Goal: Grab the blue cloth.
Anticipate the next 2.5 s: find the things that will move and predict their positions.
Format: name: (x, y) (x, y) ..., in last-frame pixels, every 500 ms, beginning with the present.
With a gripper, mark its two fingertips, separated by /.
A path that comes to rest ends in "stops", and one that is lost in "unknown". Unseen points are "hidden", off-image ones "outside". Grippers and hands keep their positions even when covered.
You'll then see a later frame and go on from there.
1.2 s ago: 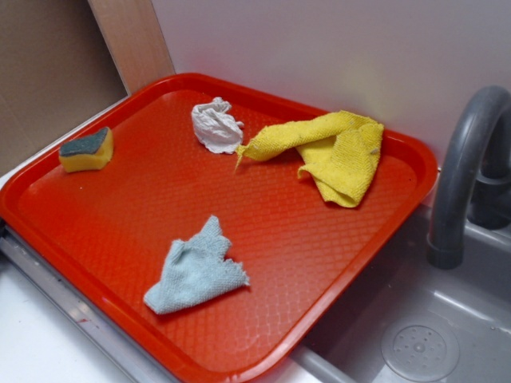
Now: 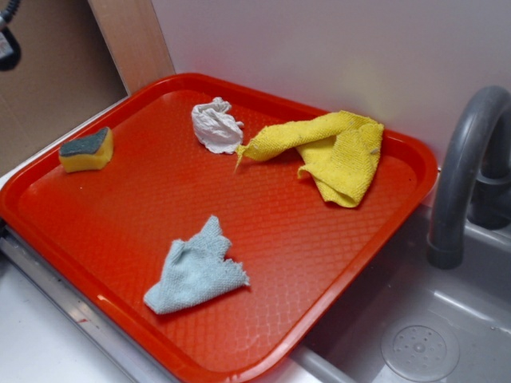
blue cloth: (196, 271) (196, 271) (196, 272) (192, 279) (182, 288) (138, 235)
robot's right gripper: outside/(16, 74) (77, 163)/(104, 179) (164, 227)/(198, 254) (191, 273)/(225, 309) (188, 284)/(213, 312) (159, 240)/(175, 255)

